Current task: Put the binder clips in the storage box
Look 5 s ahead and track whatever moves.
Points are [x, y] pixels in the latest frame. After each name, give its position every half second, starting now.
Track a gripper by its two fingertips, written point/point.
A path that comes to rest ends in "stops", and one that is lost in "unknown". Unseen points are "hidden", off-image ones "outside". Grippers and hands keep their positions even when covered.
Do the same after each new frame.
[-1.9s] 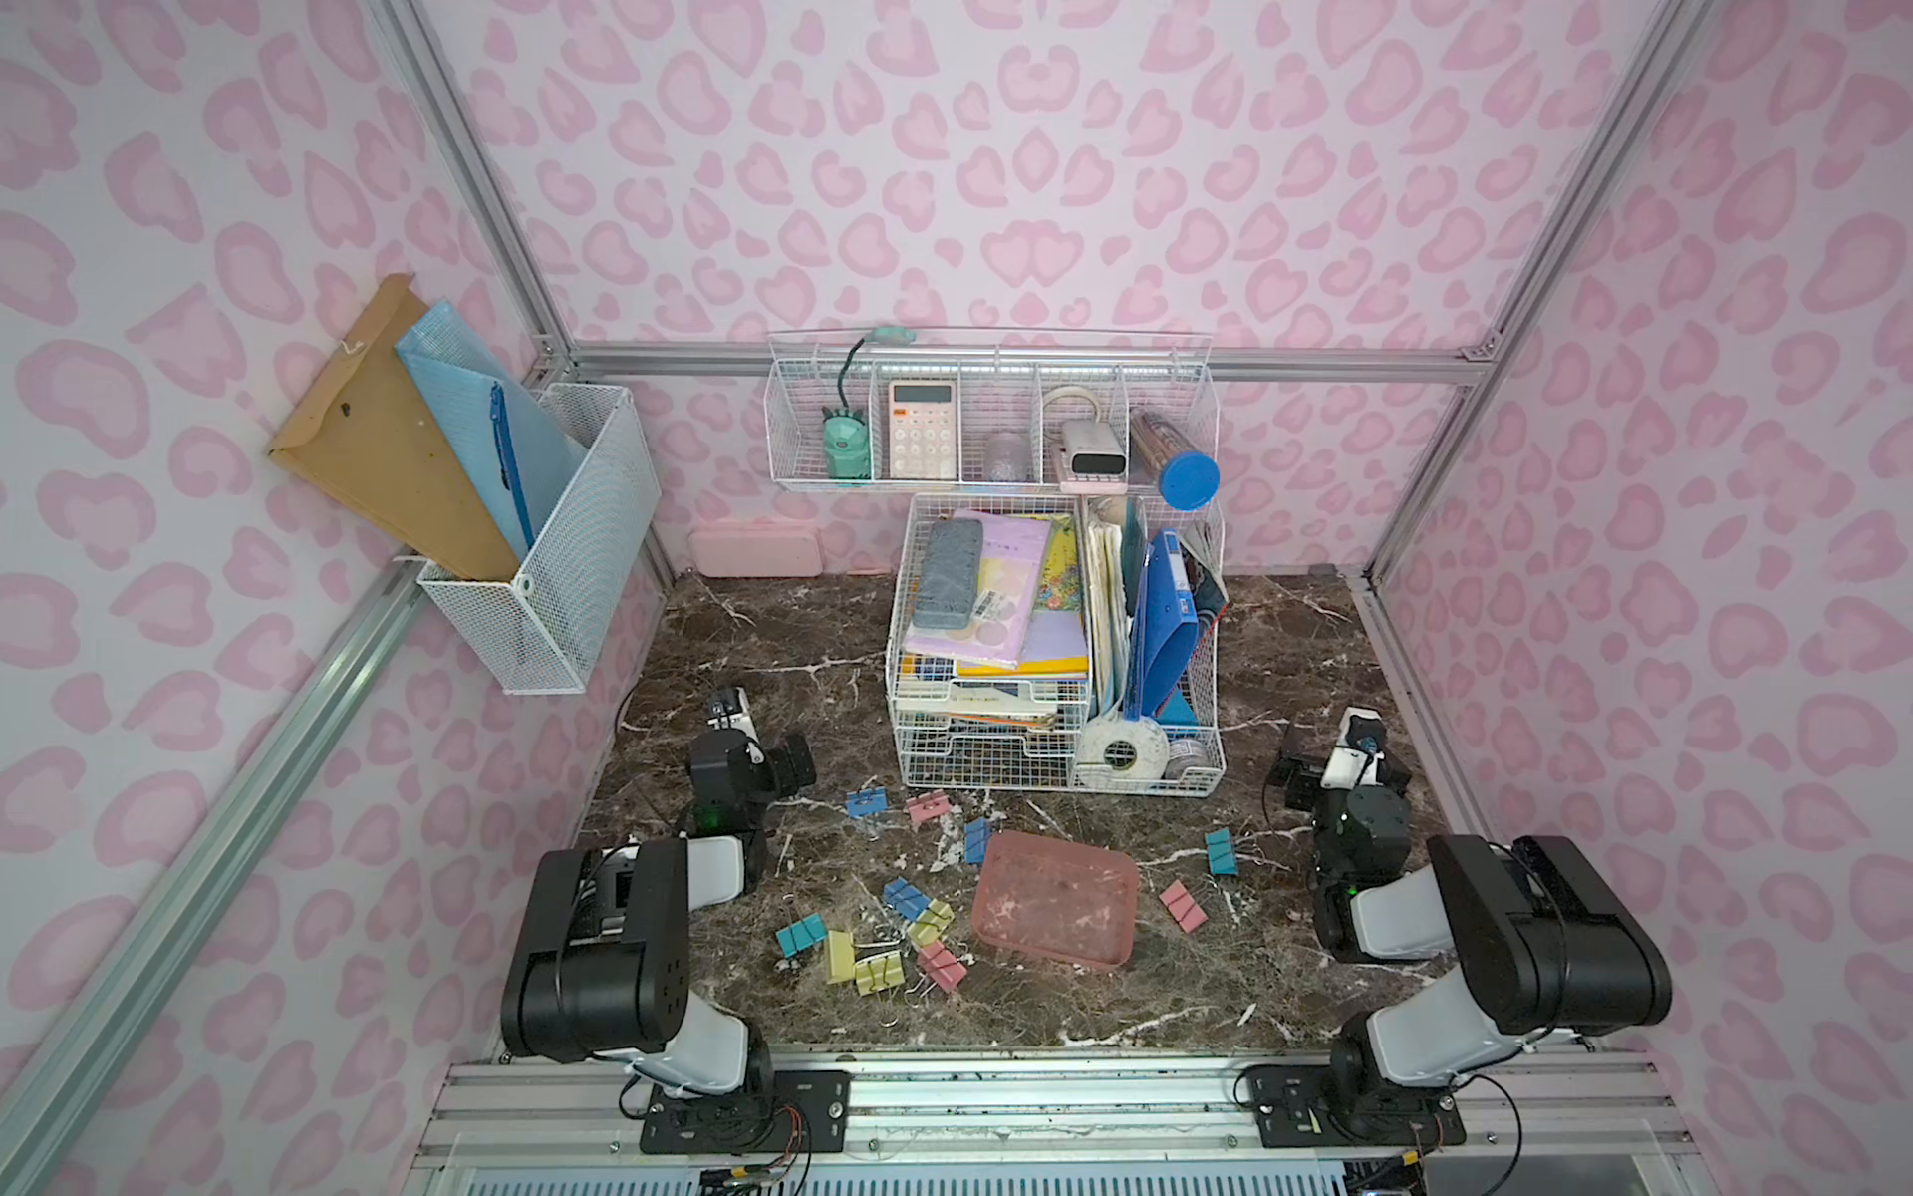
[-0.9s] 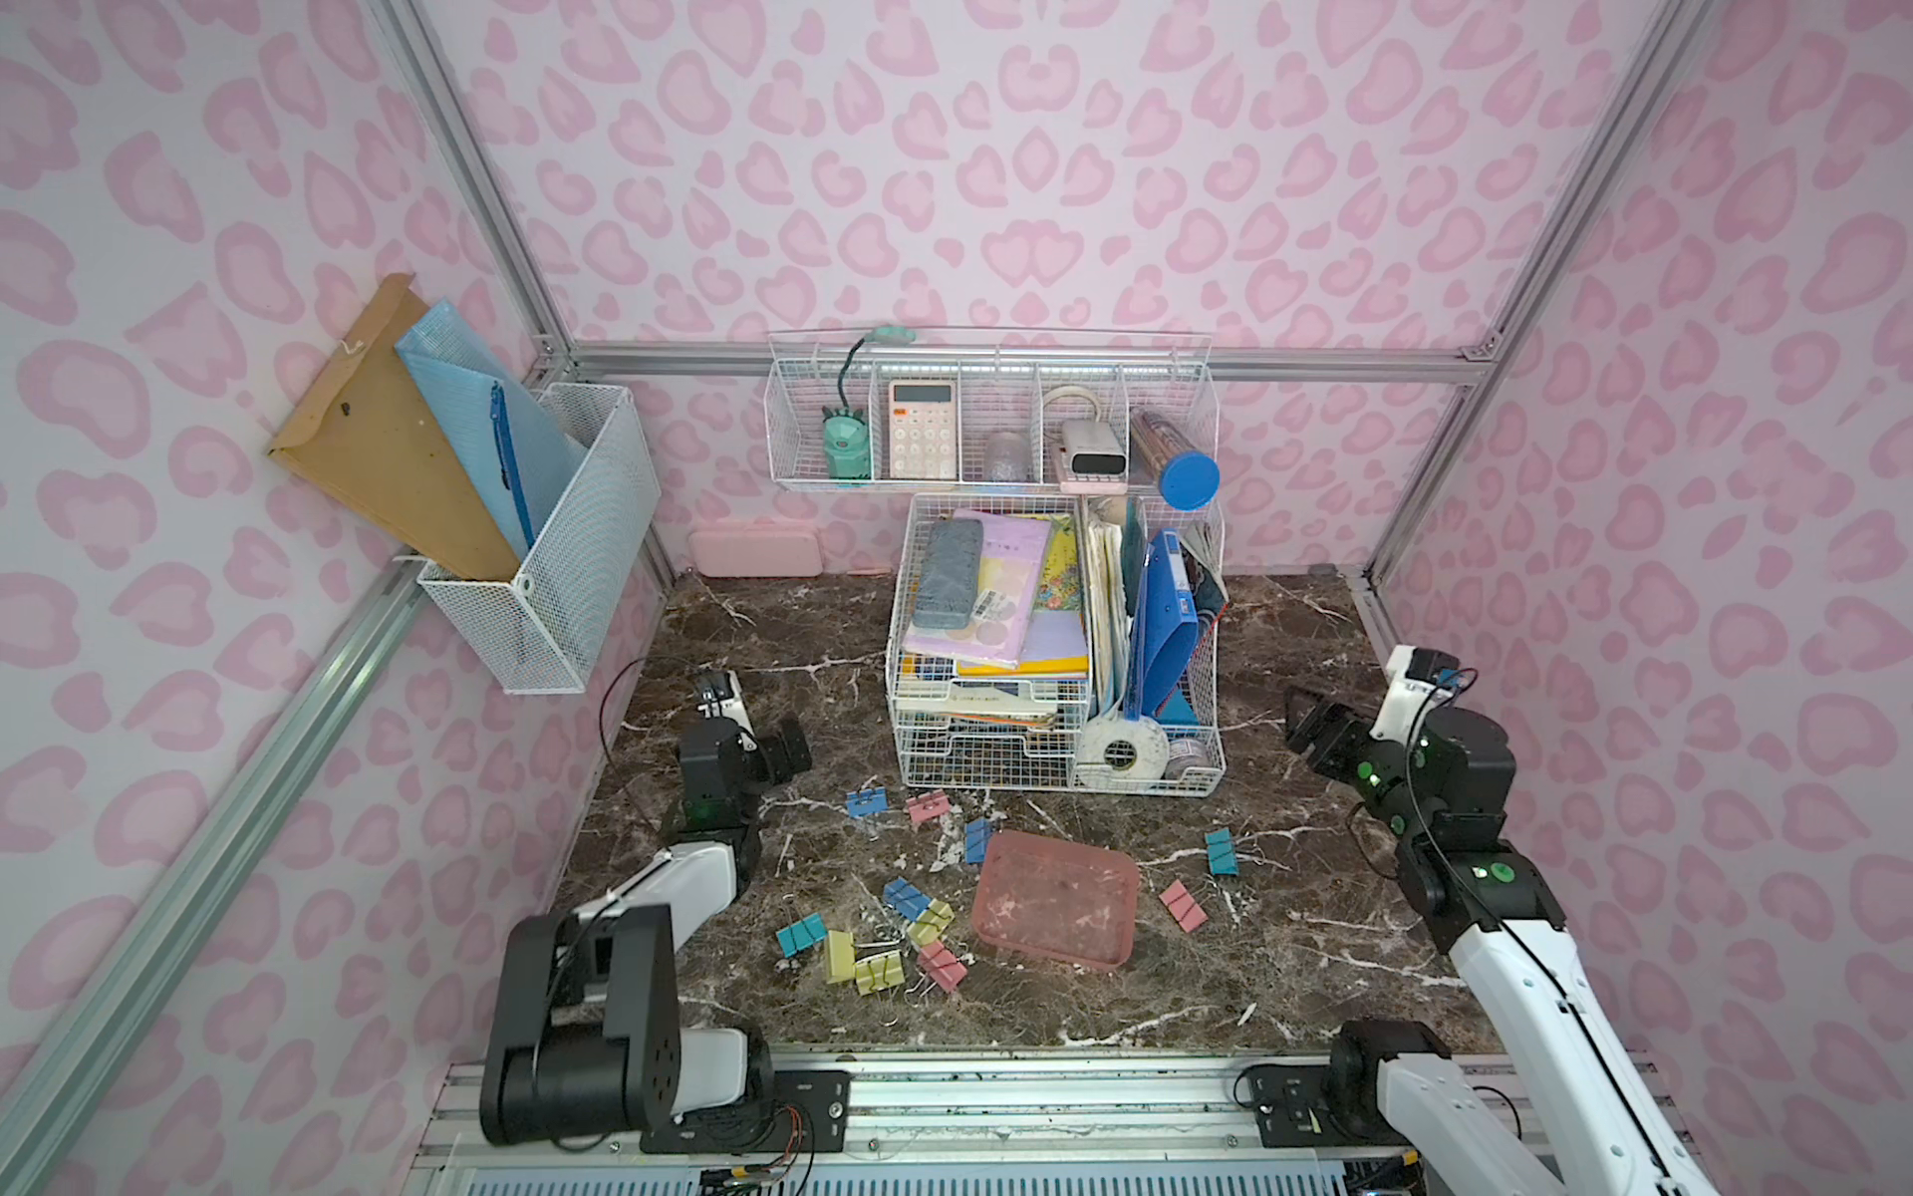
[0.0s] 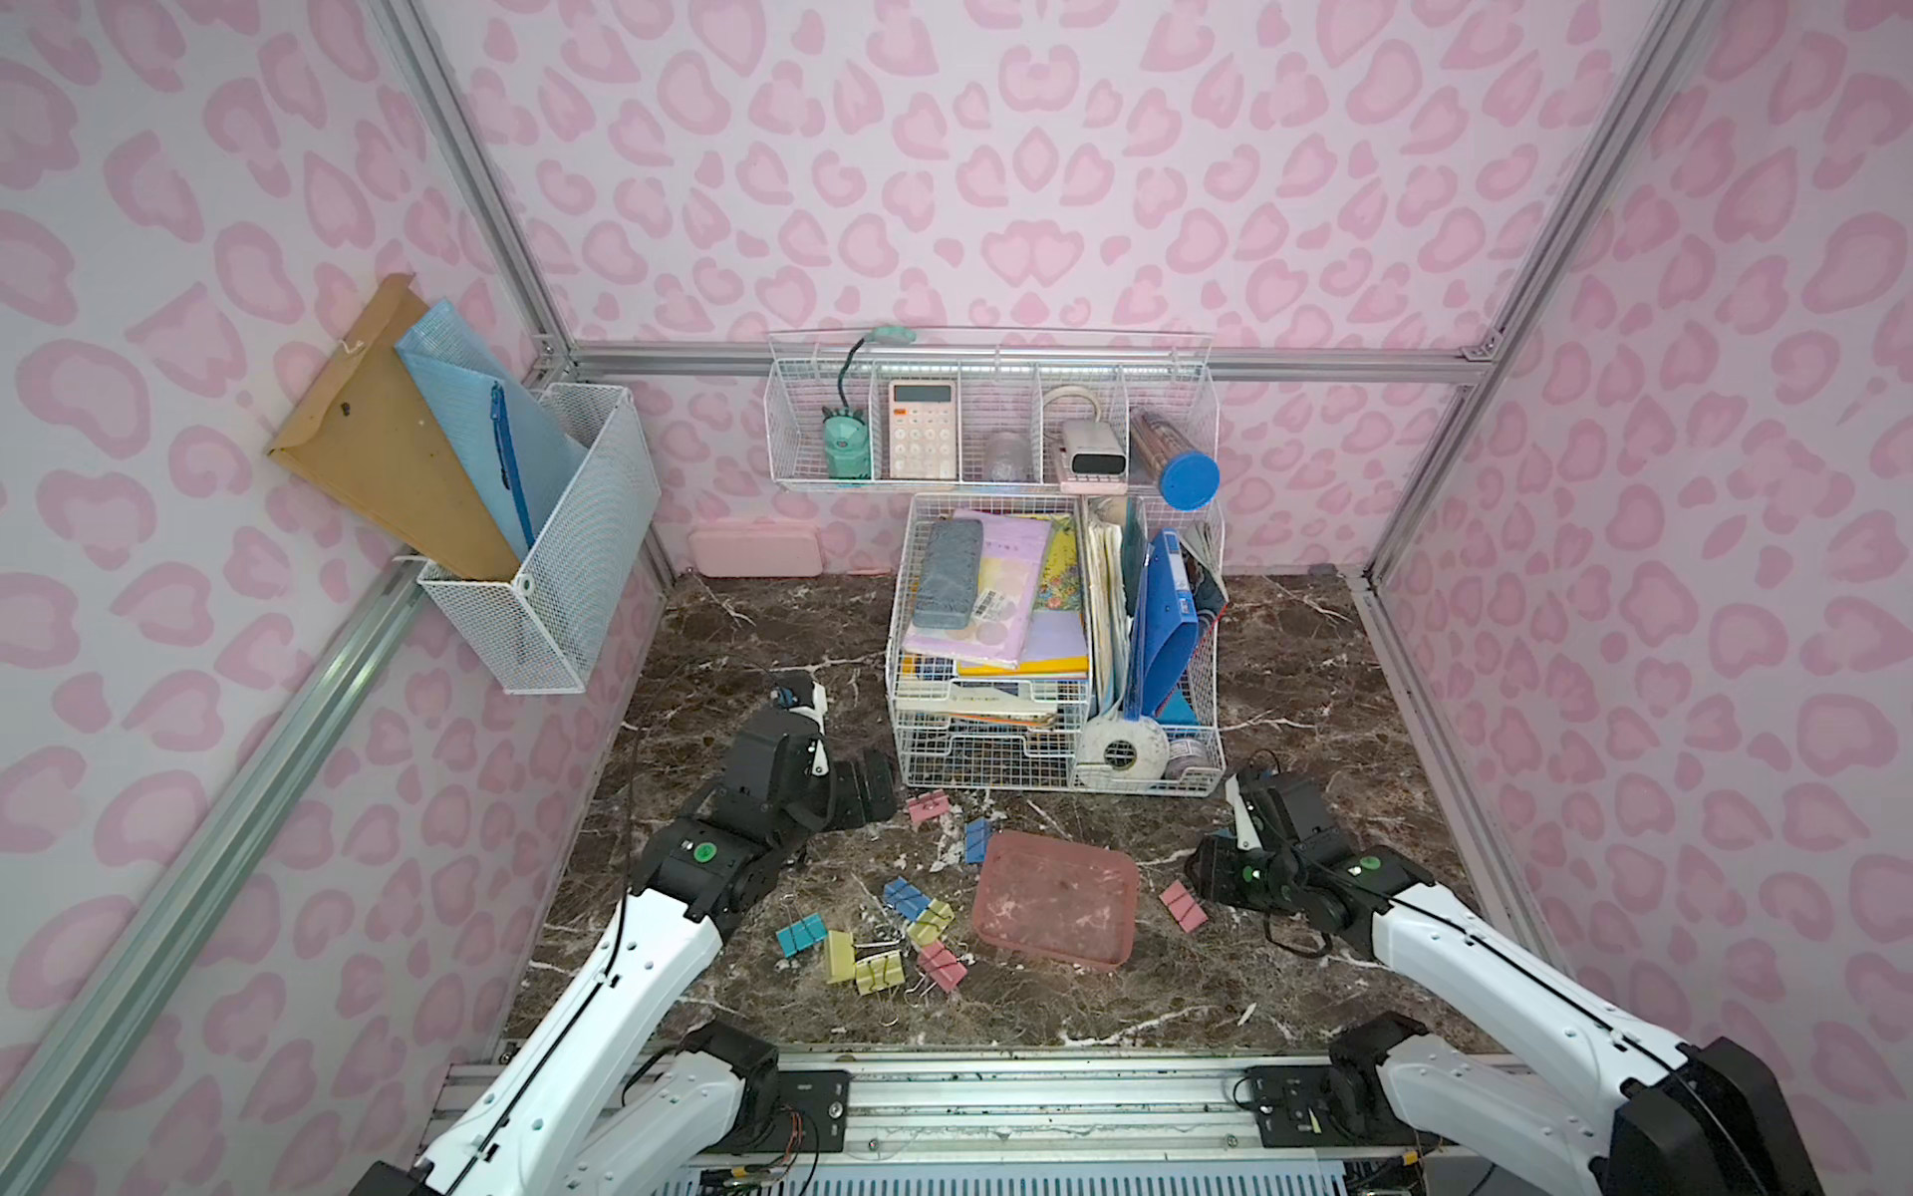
pink binder clip: [1184, 903] [1184, 902] [1155, 882] hidden hidden hidden hidden [1013, 861] stops
robot's left gripper: [816, 774]/[894, 763] [834, 781]/[910, 773] [831, 765]/[907, 754] [812, 757]/[890, 737] [814, 762]/[892, 742] [811, 765]/[889, 747] [812, 765]/[890, 748] [811, 765]/[889, 749] [851, 765]/[925, 759] [865, 771]/[937, 769] [871, 768]/[942, 765]
robot's right gripper: [1184, 868]/[1219, 875] [1187, 872]/[1195, 873] [1178, 843]/[1180, 843] [1052, 809]/[1054, 809] [1022, 826]/[1024, 827] [1025, 823]/[1027, 824] [1020, 822]/[1029, 825] [1094, 738]/[1145, 757] [1252, 786]/[1293, 815] [1236, 820]/[1256, 831] [1231, 831]/[1234, 832]

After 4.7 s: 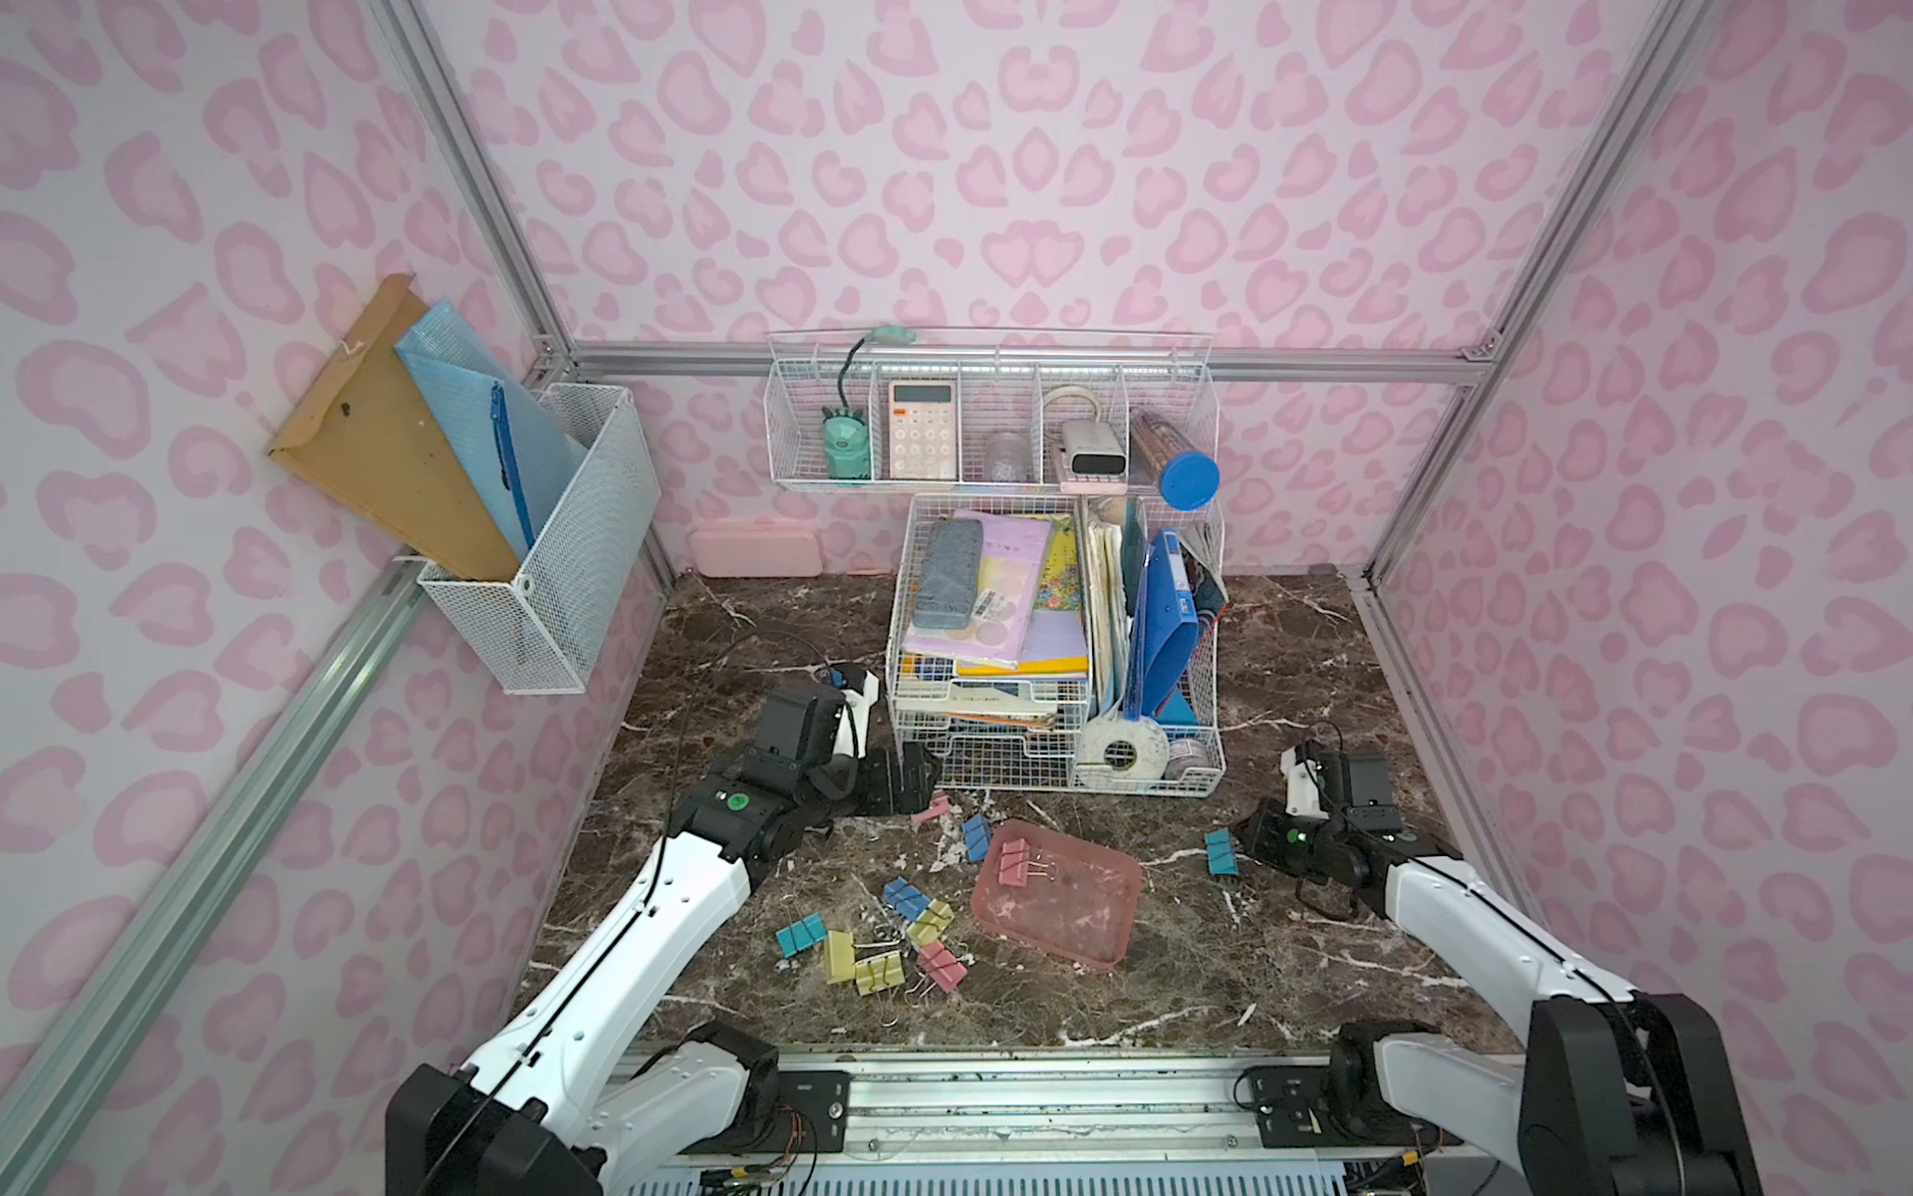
teal binder clip: [1220, 852] [1167, 842] [1112, 857] [1066, 873] [1058, 873] [1058, 873] [1058, 873] hidden [1058, 877] stops
robot's left gripper: [869, 769]/[941, 766] [872, 768]/[943, 764] [869, 769]/[940, 765] [862, 784]/[934, 780] [851, 787]/[924, 777] stops
robot's right gripper: [1234, 829]/[1242, 833] [1194, 815]/[1196, 816] [1092, 868]/[1094, 869] [1080, 856]/[1082, 858] [1070, 808]/[1098, 825] [977, 786]/[1000, 784] [965, 779]/[991, 775] [989, 828]/[1026, 822] [977, 816]/[1000, 812] [983, 822]/[993, 820] [974, 803]/[976, 803]

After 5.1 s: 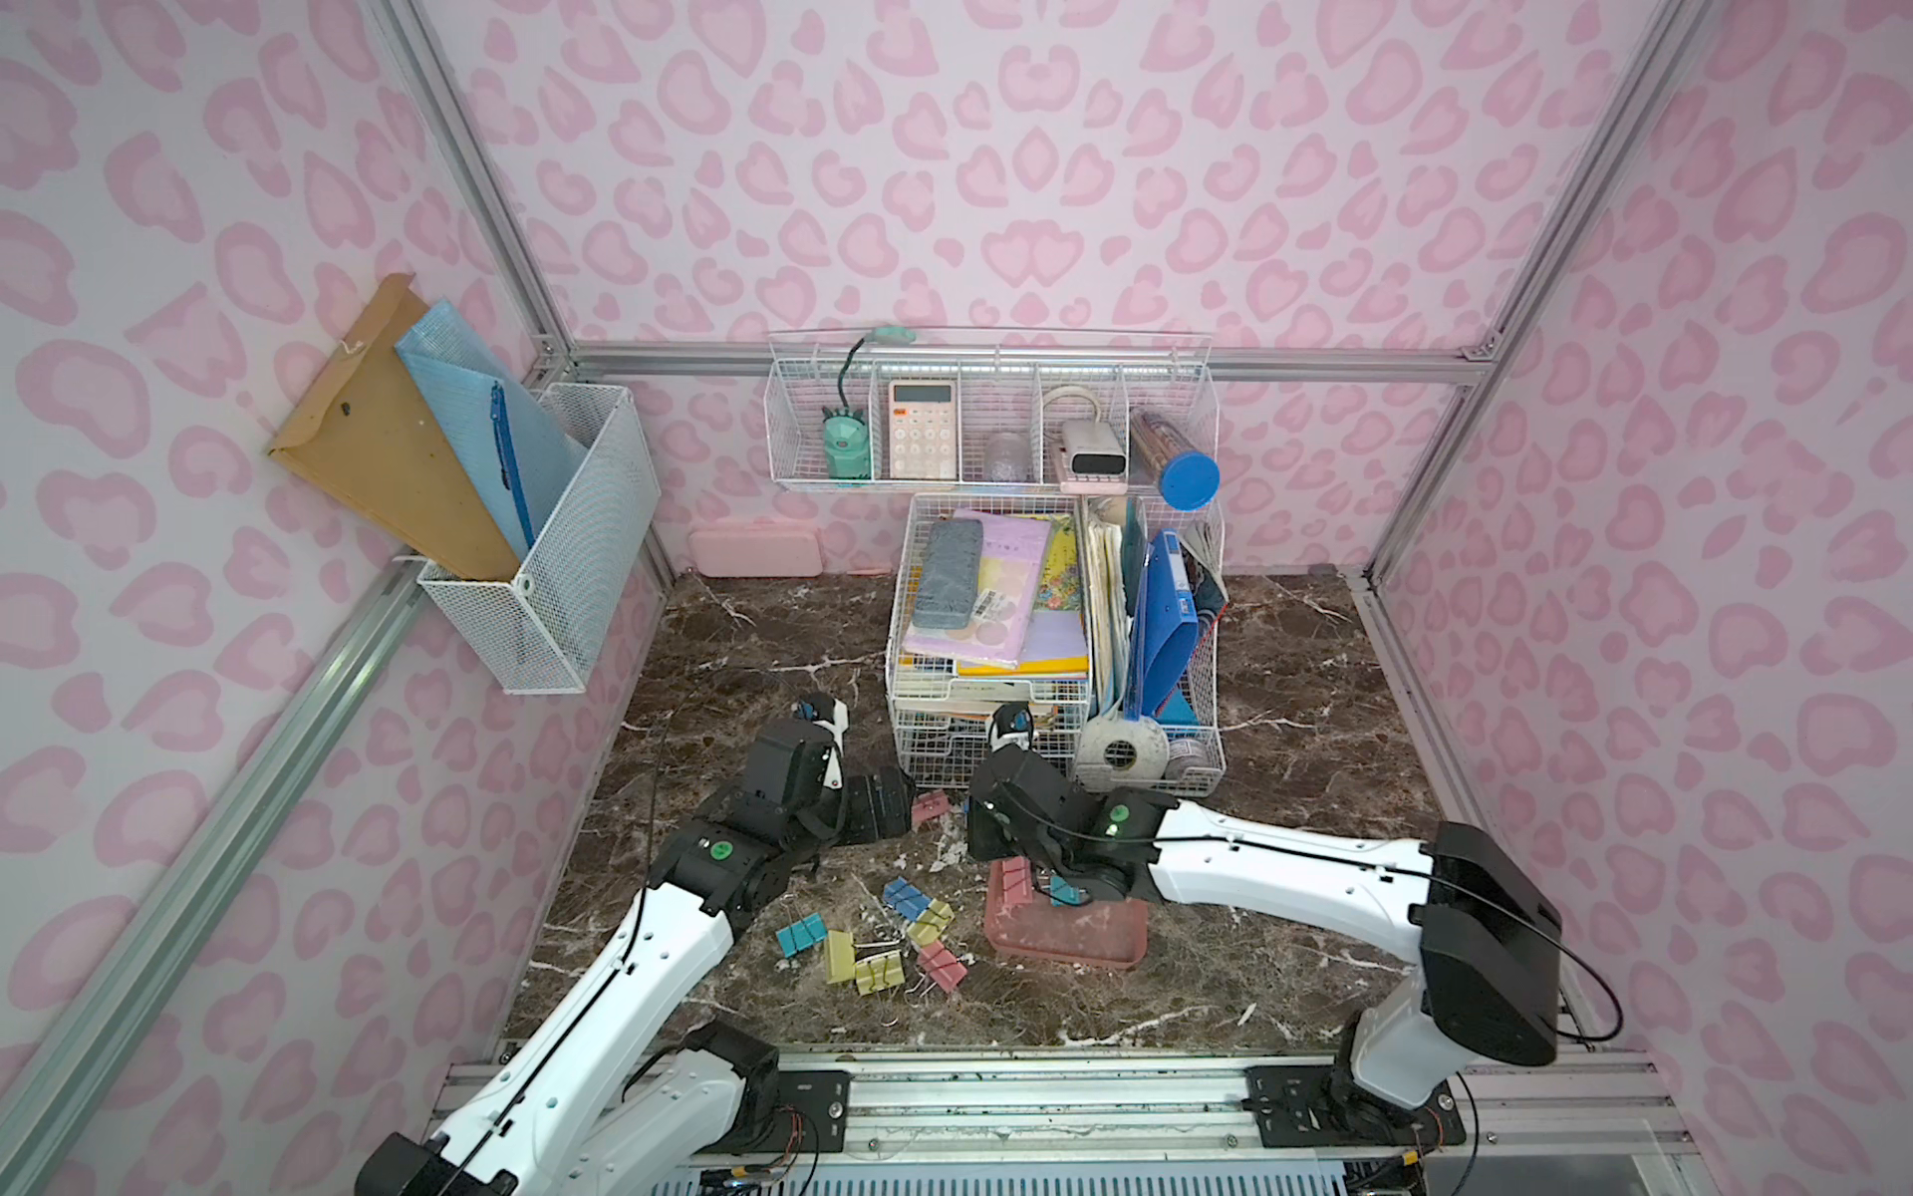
robot's left gripper: [841, 795]/[915, 786] [842, 795]/[916, 787] [842, 797]/[916, 789] [842, 800]/[916, 792] [851, 806]/[926, 801] [852, 838]/[895, 821] [827, 829]/[862, 814] [833, 837]/[866, 804] [853, 841]/[865, 801] [862, 807]/[868, 768] [864, 800]/[868, 777]
robot's right gripper: [977, 803]/[980, 803] [1095, 865]/[1098, 865] [1110, 873]/[1112, 873] [1088, 869]/[1091, 869] [1084, 852]/[1138, 867] [1122, 807]/[1186, 832] [1111, 819]/[1173, 843] [1113, 823]/[1172, 848] [1108, 829]/[1168, 854] stops

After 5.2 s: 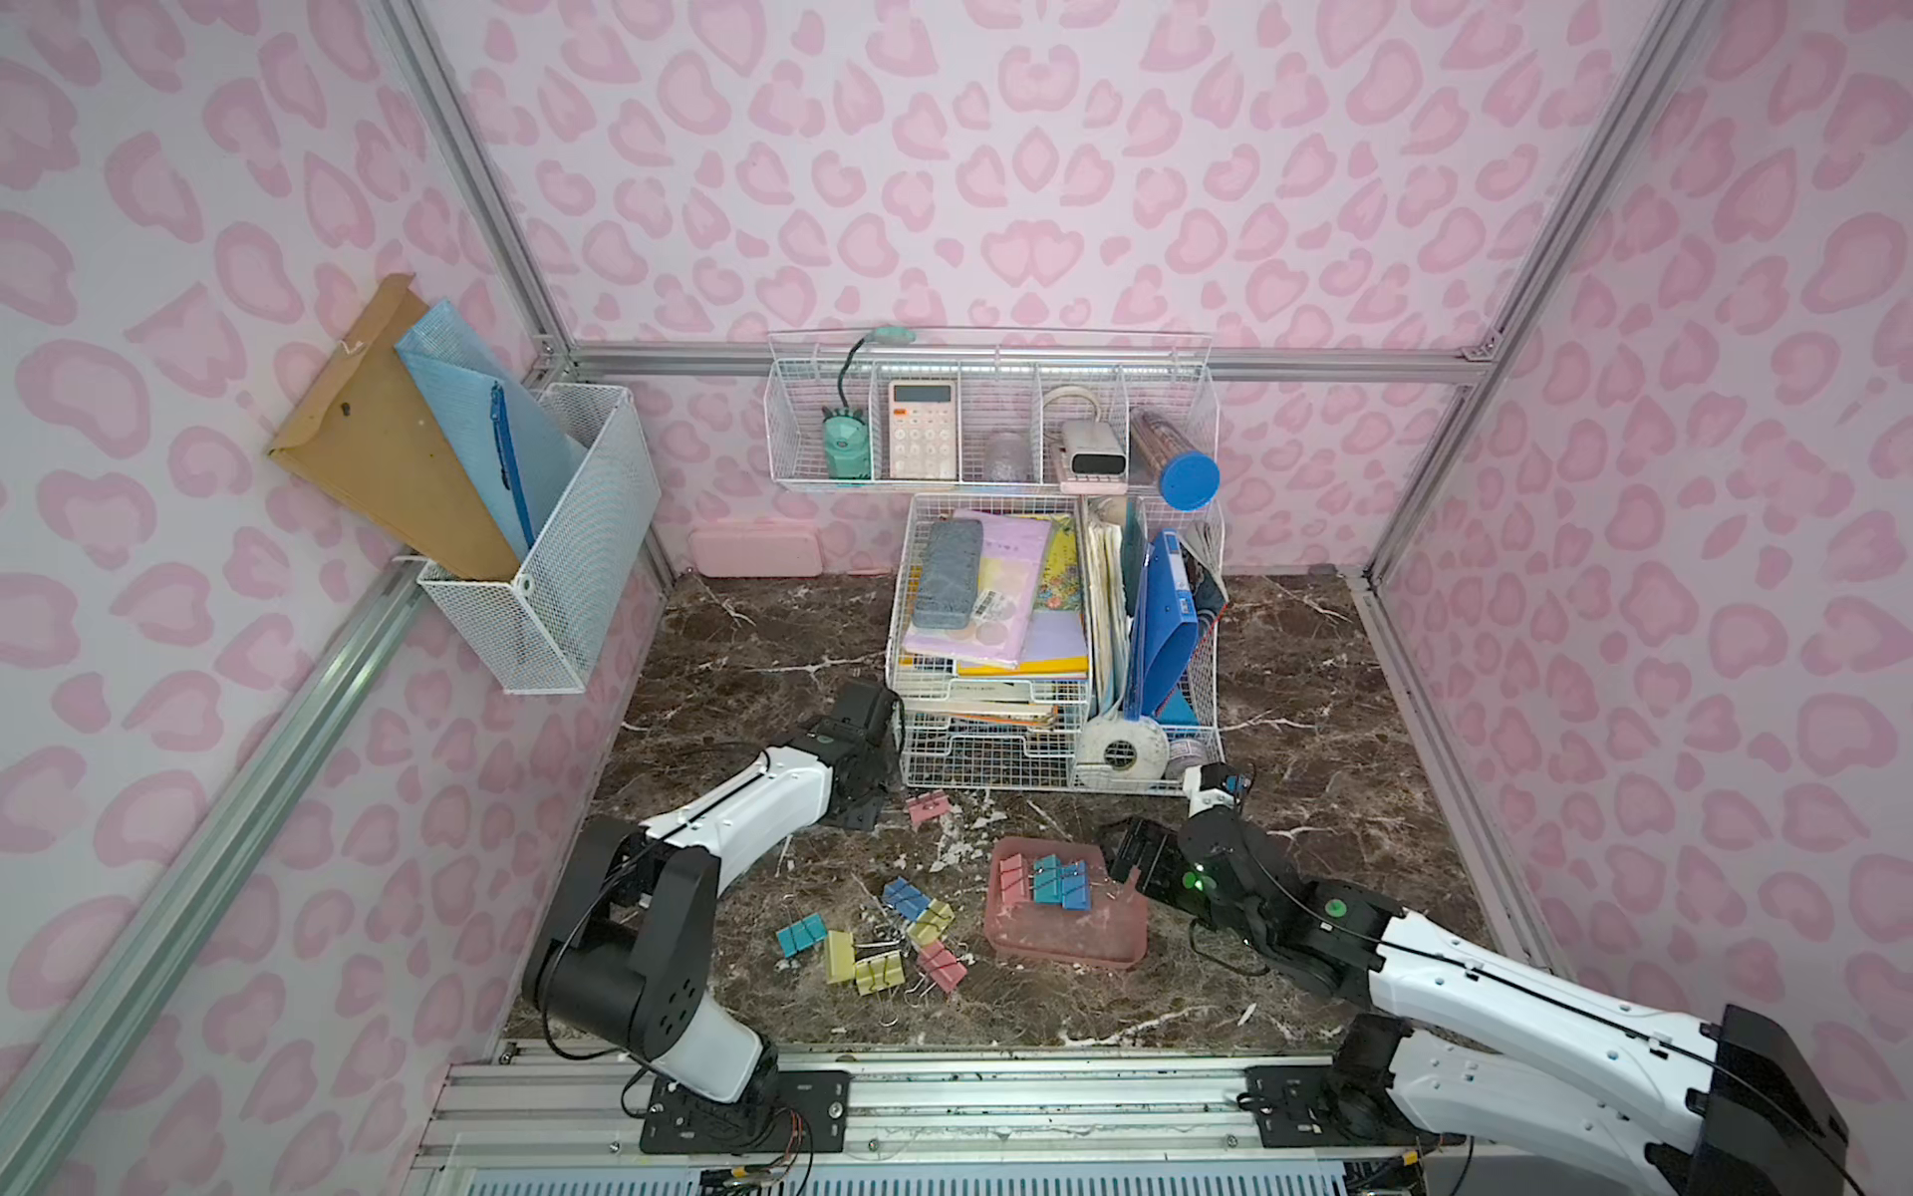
blue binder clip: hidden [861, 792] [948, 792] [985, 839] [1010, 897] [1010, 909] [1010, 922] stops
robot's left gripper: [863, 794]/[865, 783] [844, 778]/[845, 775] [900, 766]/[902, 763] [1067, 821]/[1071, 821] [1029, 883]/[1032, 884] [1020, 910]/[1023, 912] [1031, 893]/[1064, 908] [952, 776]/[999, 775] [790, 782]/[856, 758] [752, 807]/[831, 768] [741, 826]/[825, 783]
robot's right gripper: [1098, 833]/[1157, 858] [1094, 828]/[1153, 854] [1145, 794]/[1197, 832] [1178, 785]/[1225, 823] [1184, 789]/[1230, 827] [1193, 788]/[1236, 828] [1190, 781]/[1234, 822] [1068, 794]/[1121, 819] [927, 814]/[970, 857] [944, 804]/[960, 832] [923, 795]/[935, 818]

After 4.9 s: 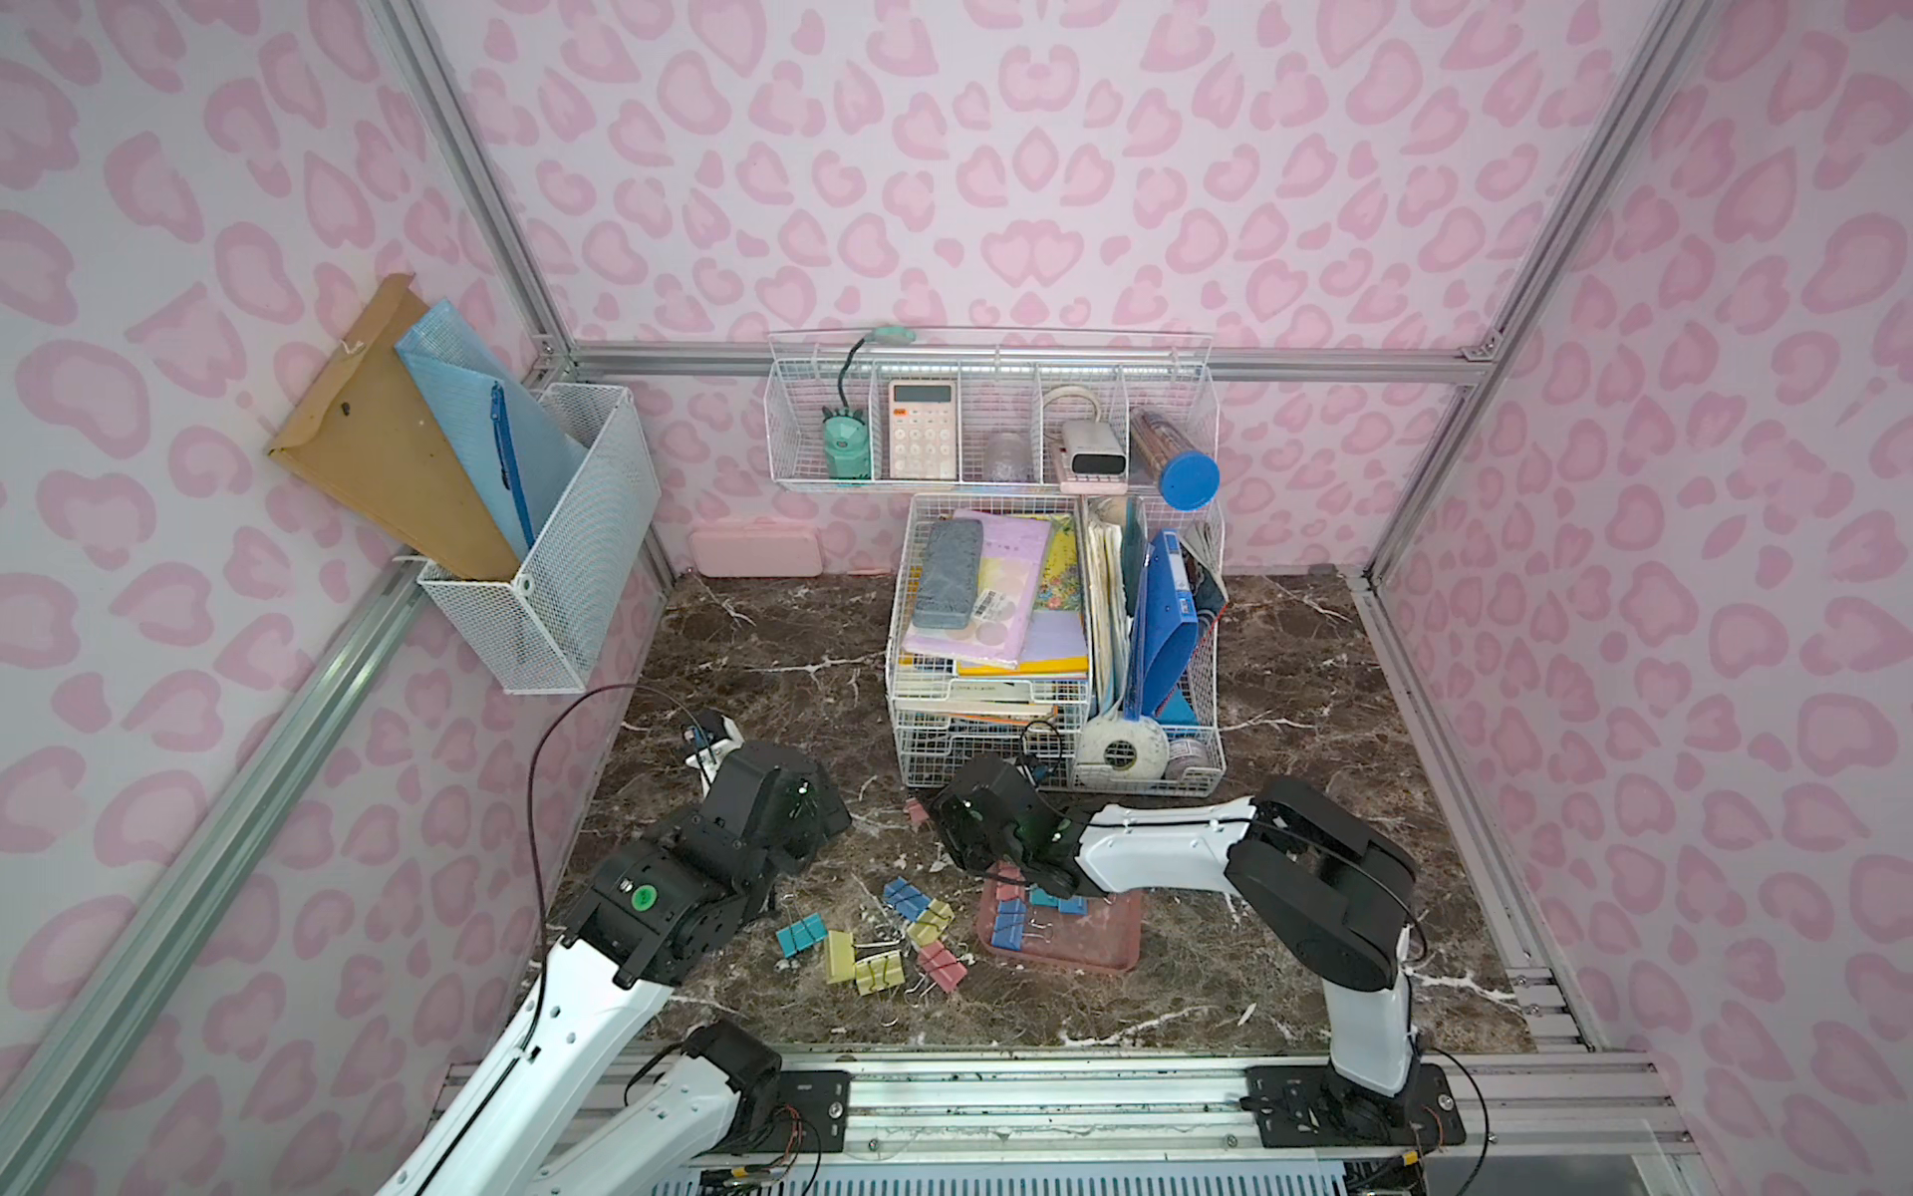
pink binder clip: [927, 810] [927, 810] [927, 786] [995, 843] [1051, 896] [1058, 926] stops
robot's left gripper: [742, 824]/[825, 781] [738, 827]/[823, 785] [737, 828]/[821, 787] [766, 805]/[850, 774] [803, 784]/[883, 760] [805, 784]/[885, 759] [777, 815]/[835, 787] [846, 936]/[872, 901] [875, 916]/[899, 871] [878, 921]/[894, 893] [886, 883]/[888, 879]
robot's right gripper: [922, 796]/[936, 823] [921, 803]/[924, 809] [919, 797]/[921, 799] [1001, 832]/[1002, 833] [1055, 924]/[1058, 924] [1069, 951]/[1071, 952] [1045, 903]/[1084, 912] [1154, 816]/[1191, 847] stops

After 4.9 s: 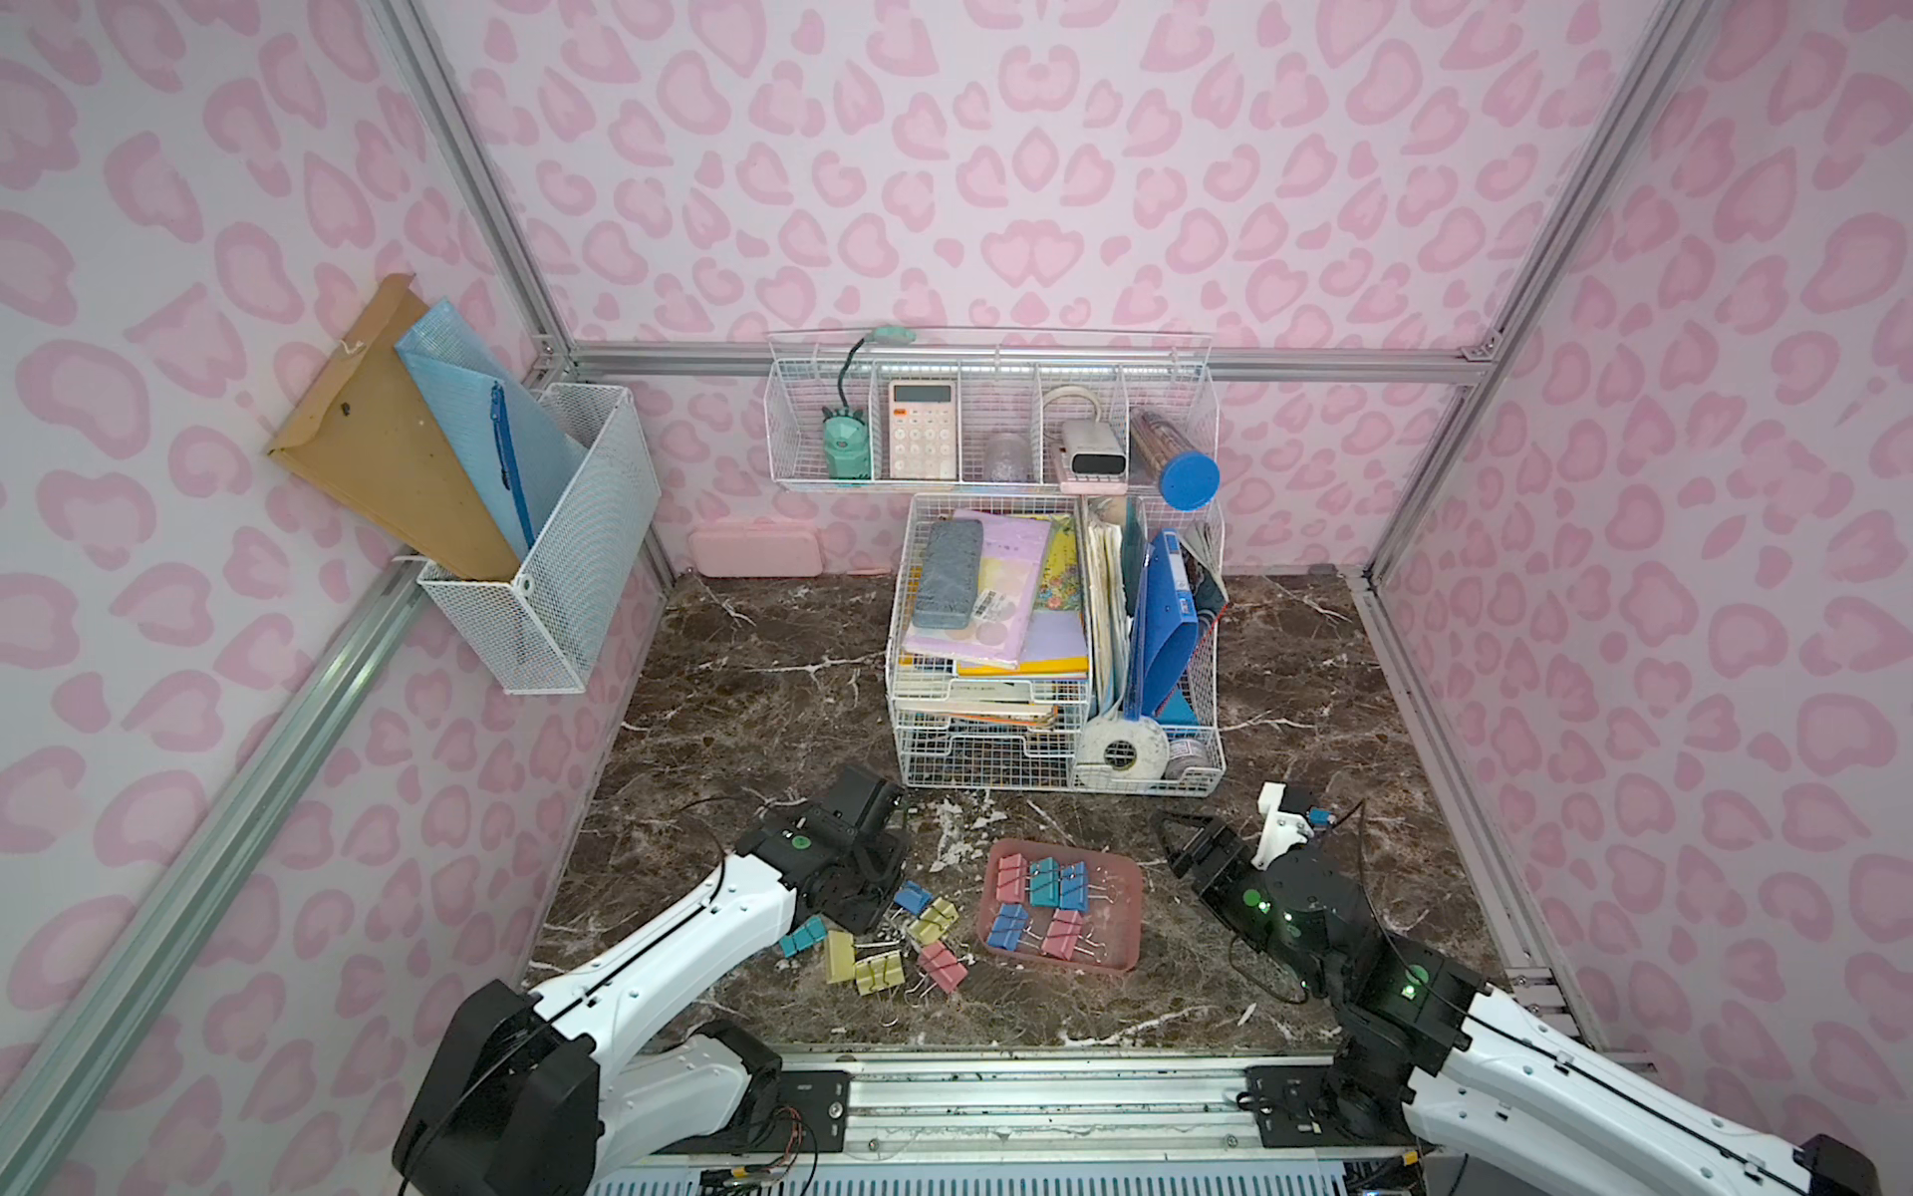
blue binder clip: [1007, 927] [1007, 927] [1007, 929] [1007, 932] hidden hidden [1043, 933] [1049, 933] [1049, 933] [1049, 936] hidden
blue binder clip: [909, 894] [915, 771] hidden hidden hidden hidden [1031, 924] [1034, 918] [1034, 918] hidden hidden
robot's left gripper: [892, 884]/[893, 882] [904, 761]/[907, 758] [1067, 811]/[1071, 812] [1083, 867]/[1086, 868] [1045, 913]/[1048, 915] [1062, 918]/[1065, 921] [1052, 866]/[1096, 897] [1007, 793]/[1097, 828] [778, 770]/[861, 735] [793, 804]/[867, 759] [786, 809]/[859, 763]
robot's right gripper: [1155, 816]/[1187, 850] [1188, 802]/[1218, 839] [1216, 800]/[1244, 839] [1215, 806]/[1242, 844] [1239, 796]/[1265, 840] [1252, 759]/[1283, 808] [1248, 764]/[1278, 811] [1226, 753]/[1257, 797] [981, 824]/[1035, 844] [927, 885]/[964, 916] [931, 908]/[951, 930]

